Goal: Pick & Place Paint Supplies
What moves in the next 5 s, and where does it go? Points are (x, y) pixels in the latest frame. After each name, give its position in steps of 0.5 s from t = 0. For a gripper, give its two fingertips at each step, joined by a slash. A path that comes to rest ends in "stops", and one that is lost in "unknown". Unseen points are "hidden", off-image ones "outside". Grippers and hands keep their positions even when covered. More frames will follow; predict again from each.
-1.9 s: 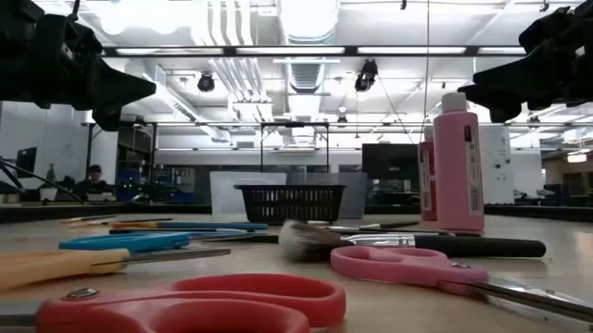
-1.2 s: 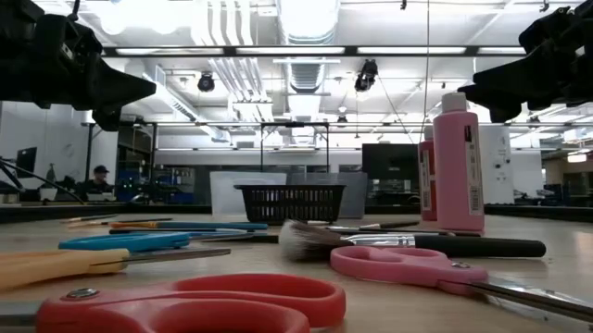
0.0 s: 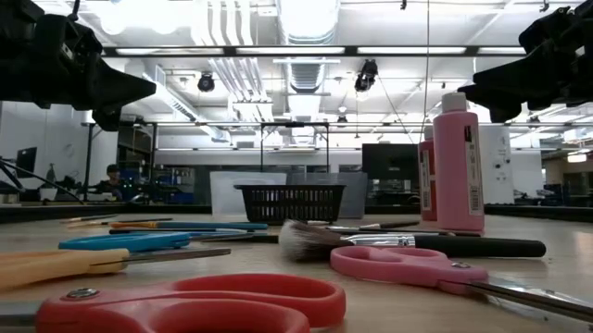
robot's left gripper: (156, 91)/(156, 91) (156, 90)/(156, 90) (156, 90)/(156, 90) (142, 69)/(142, 67) (89, 57)/(87, 33) (25, 51)/outside outside outside outside outside outside

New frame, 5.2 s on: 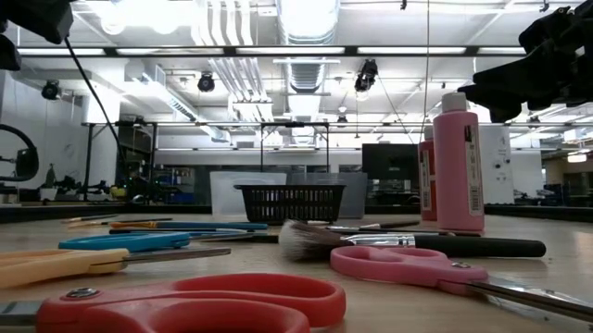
pink paint bottle: hidden hidden hidden (152, 79) (182, 97) (233, 129) (230, 158) (233, 171) (235, 175) stops
robot's left gripper: outside outside outside (111, 50)/(110, 39) (187, 93)/(198, 86) (223, 115)/(235, 112) (222, 143)/(234, 143) (224, 158)/(237, 159) (225, 159)/(240, 159) (224, 158)/(244, 159) (220, 131)/(239, 130)

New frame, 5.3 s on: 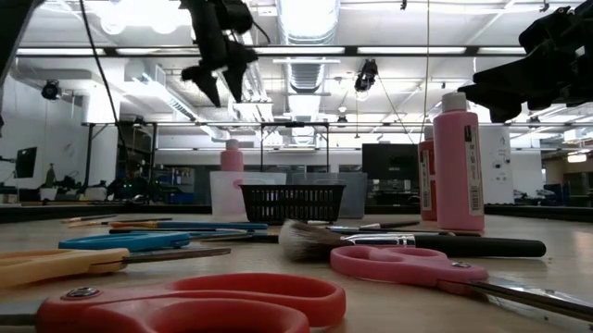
robot's left gripper: (218, 103)/(237, 99) (220, 61)/(236, 51) (179, 42)/(189, 22) (160, 26)/(161, 2) (158, 42)/(156, 19) (158, 45)/(157, 22) (157, 63)/(155, 42) (147, 93)/(146, 75) stops
robot's right gripper: (474, 81)/(459, 93) (474, 81)/(459, 93) (474, 81)/(459, 93) (474, 81)/(459, 93) (474, 81)/(459, 93) (474, 81)/(459, 93) (474, 81)/(459, 93) (474, 81)/(459, 93) (474, 81)/(459, 93) (469, 86)/(456, 93) (459, 80)/(453, 98)

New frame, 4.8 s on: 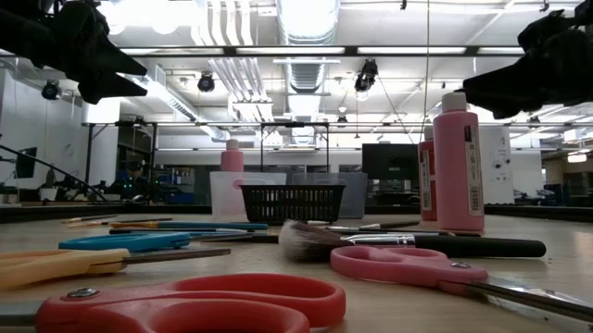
pink paint bottle: (458, 164) (458, 164) (458, 164) (458, 164) (458, 164) (458, 164) (458, 164) (458, 164) (454, 158) (422, 110) (371, 101)
robot's right gripper: (463, 85)/(454, 96) (457, 44)/(452, 61) (443, 57)/(437, 69) (432, 66)/(434, 81) (440, 82)/(449, 96) (450, 109)/(460, 122) (450, 137)/(460, 149) (460, 147)/(466, 154) (457, 144)/(462, 150) (429, 90)/(431, 99) (375, 78)/(374, 83)

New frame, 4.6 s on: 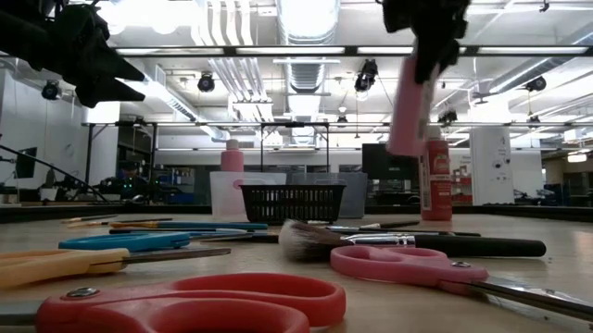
pink paint bottle: (414, 99) (360, 102) (307, 105) (287, 129) (271, 153) (271, 169) (270, 177) (269, 181) (264, 191) (259, 201) (259, 201)
robot's right gripper: (416, 82)/(418, 92) (366, 80)/(365, 85) (310, 98)/(312, 100) (286, 112)/(289, 114) (277, 144)/(281, 145) (276, 163)/(279, 163) (275, 162)/(280, 162) (274, 155)/(279, 155) (284, 128)/(289, 128) (317, 92)/(325, 97) (363, 62)/(373, 70)

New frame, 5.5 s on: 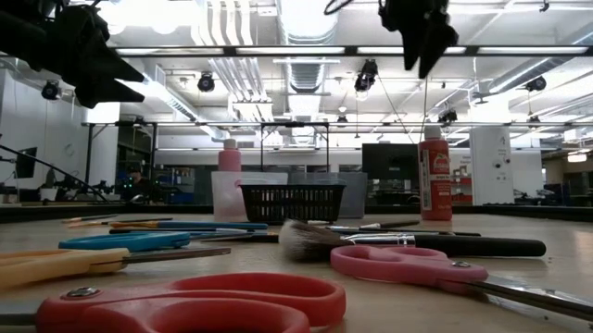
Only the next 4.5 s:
red paint bottle: (435, 175) (435, 175) (435, 175) (435, 175) (433, 175) (411, 146) (385, 111) (352, 96) (309, 112) (279, 133)
robot's right gripper: (410, 72)/(423, 80) (421, 115)/(434, 120) (422, 142)/(436, 144) (426, 153)/(440, 155) (428, 154)/(438, 156) (428, 153)/(438, 155) (395, 109)/(405, 113) (346, 65)/(352, 71) (302, 90)/(306, 96) (281, 114)/(285, 120)

